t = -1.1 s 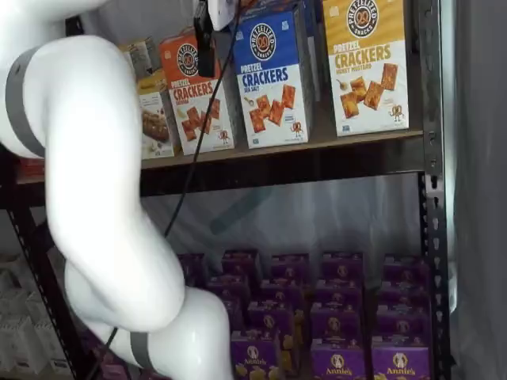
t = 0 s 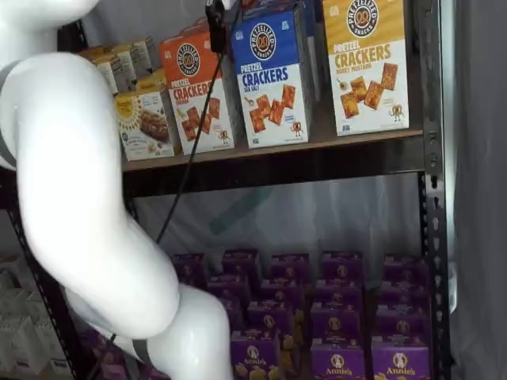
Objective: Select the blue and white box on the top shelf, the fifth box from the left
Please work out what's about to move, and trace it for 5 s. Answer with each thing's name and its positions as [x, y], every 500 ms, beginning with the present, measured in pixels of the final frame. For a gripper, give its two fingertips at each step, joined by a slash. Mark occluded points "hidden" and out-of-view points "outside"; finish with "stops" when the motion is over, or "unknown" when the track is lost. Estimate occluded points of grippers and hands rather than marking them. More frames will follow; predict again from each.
blue and white pretzel cracker box: [272, 78] [272, 78] [272, 78] [271, 78] [271, 79] [270, 79] [270, 80] [269, 81] [268, 81] [263, 81] [259, 82]
robot gripper: [217, 53]/[223, 49] [225, 38]/[230, 34] [244, 36]/[248, 32] [248, 41]/[252, 36] [252, 46]/[256, 40] [256, 51]/[260, 43] [255, 54]/[259, 46] [255, 57]/[259, 49] [254, 57]/[258, 49] [249, 56]/[254, 48] [246, 55]/[250, 47]

